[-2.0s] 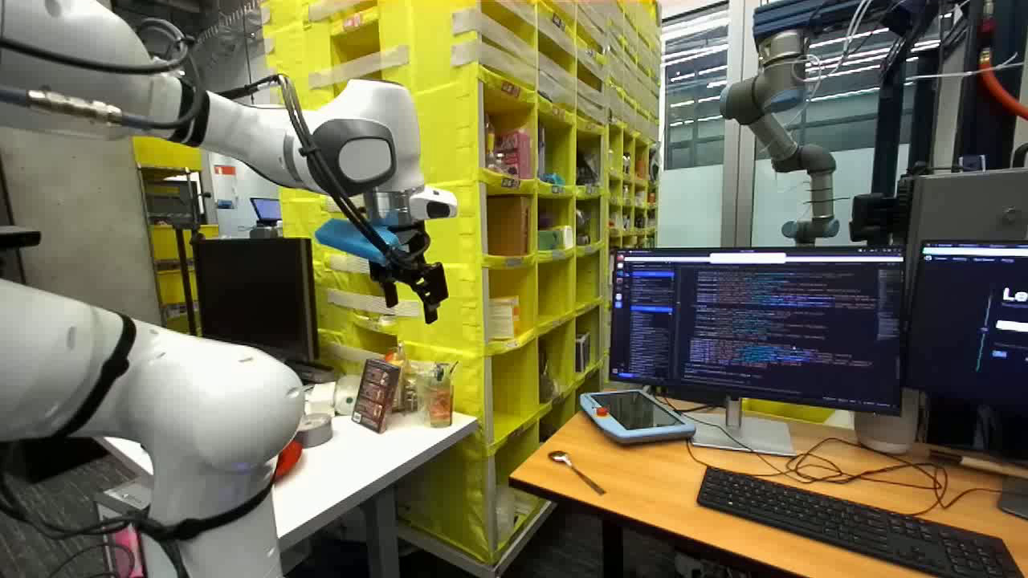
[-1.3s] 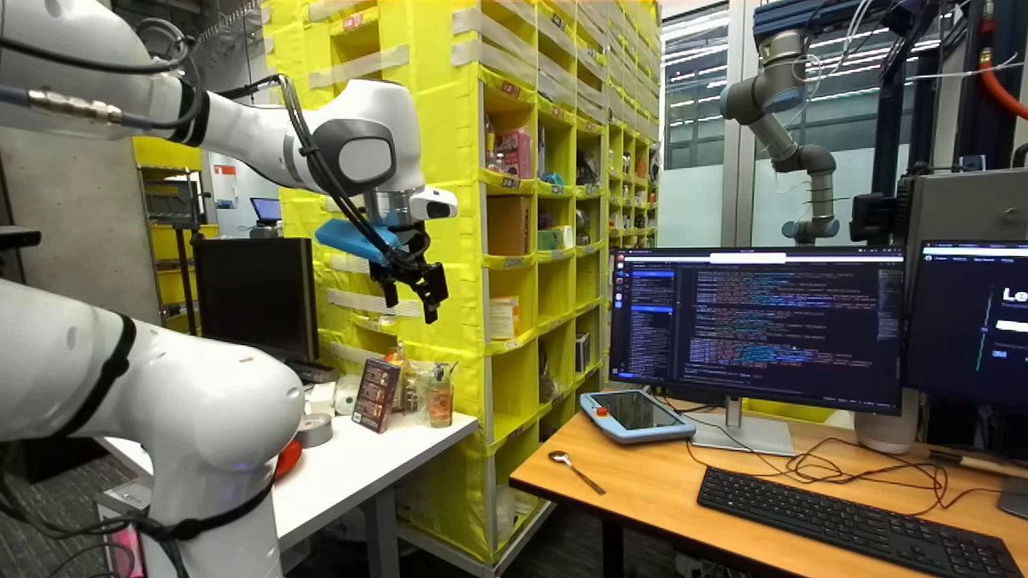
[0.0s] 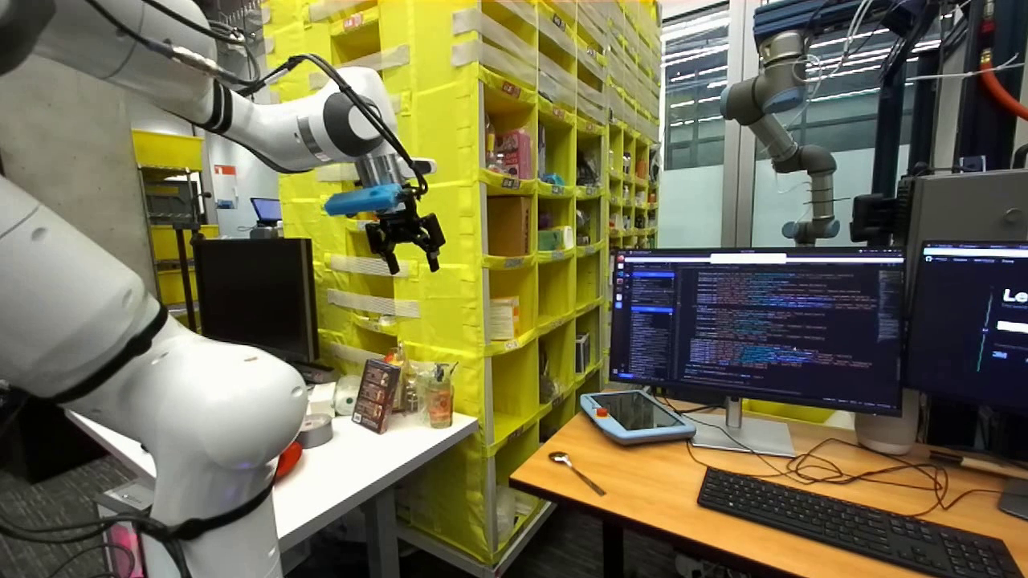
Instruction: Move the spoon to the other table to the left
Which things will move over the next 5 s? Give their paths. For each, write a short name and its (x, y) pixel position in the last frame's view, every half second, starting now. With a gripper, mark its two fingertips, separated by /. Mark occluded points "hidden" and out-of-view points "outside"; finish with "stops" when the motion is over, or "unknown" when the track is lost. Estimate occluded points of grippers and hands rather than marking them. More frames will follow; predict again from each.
gripper: (434, 273)/(397, 275) (447, 262)/(412, 266) (447, 262)/(411, 266) (466, 264)/(431, 267) (514, 302)/(480, 302) (531, 331)/(498, 329) (531, 331)/(497, 329) (531, 331)/(497, 329) (533, 347)/(499, 344) (541, 383)/(509, 378) (554, 400)/(522, 395)

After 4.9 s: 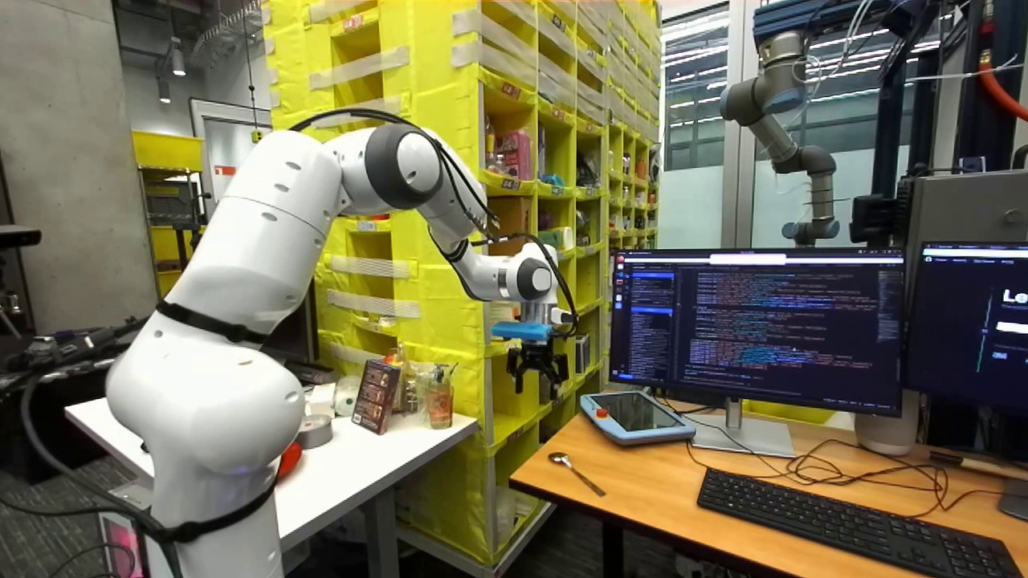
gripper: (551, 399)/(519, 393) (586, 411)/(552, 412) (593, 408)/(557, 412) (579, 419)/(543, 420) (578, 419)/(543, 421) (571, 435)/(535, 433) (576, 437)/(541, 434) (570, 448)/(535, 444) (577, 463)/(542, 458) (573, 462)/(554, 459) (566, 458)/(563, 458)

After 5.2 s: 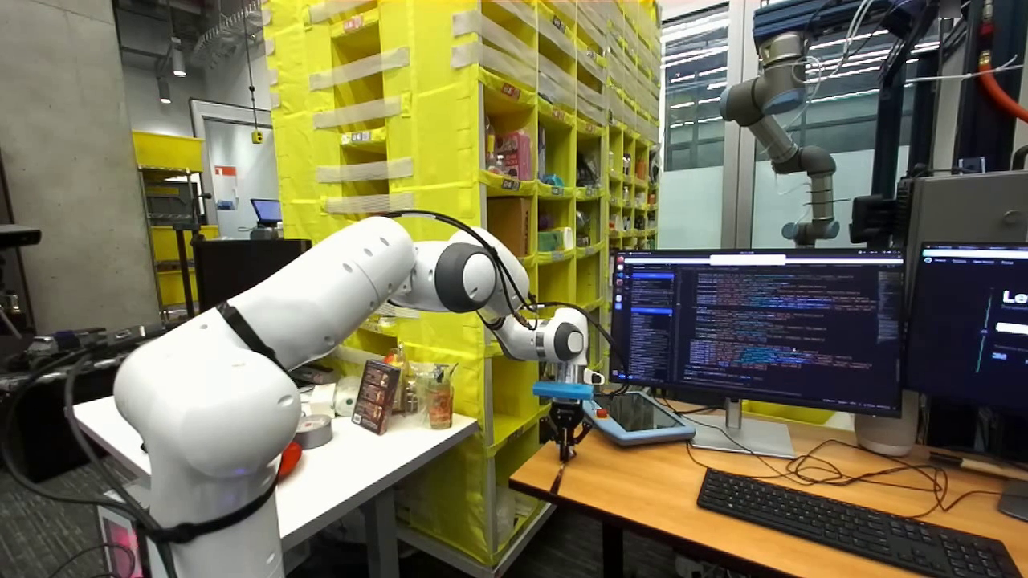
metal spoon: (562, 470) (563, 470) (567, 464) (569, 454) (559, 459) (533, 473) (479, 483) (465, 481) (460, 462) (435, 451) (398, 451)
gripper: (566, 458)/(563, 458) (567, 458)/(564, 457) (572, 453)/(569, 452) (576, 441)/(573, 440) (574, 442)/(571, 442) (539, 456)/(536, 456) (480, 470)/(477, 470) (470, 468)/(467, 468) (470, 444)/(468, 444) (435, 429)/(433, 430) (395, 431)/(393, 433)

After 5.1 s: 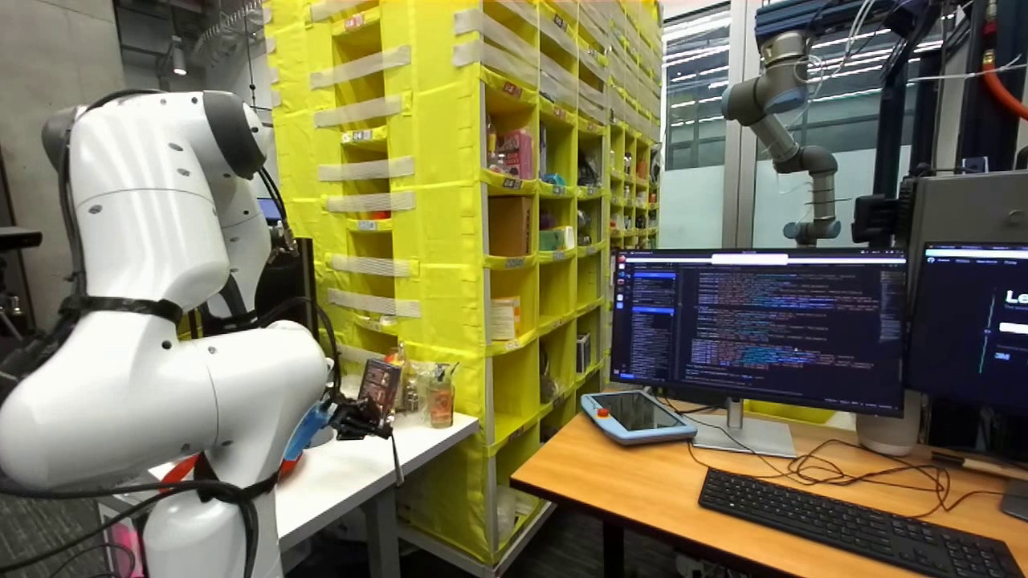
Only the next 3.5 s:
gripper: (392, 432)/(390, 433) (380, 432)/(378, 434) (374, 427)/(372, 430) (374, 437)/(372, 439) (377, 434)/(374, 441) (392, 428)/(377, 450) (419, 425)/(393, 446) (437, 424)/(410, 431)

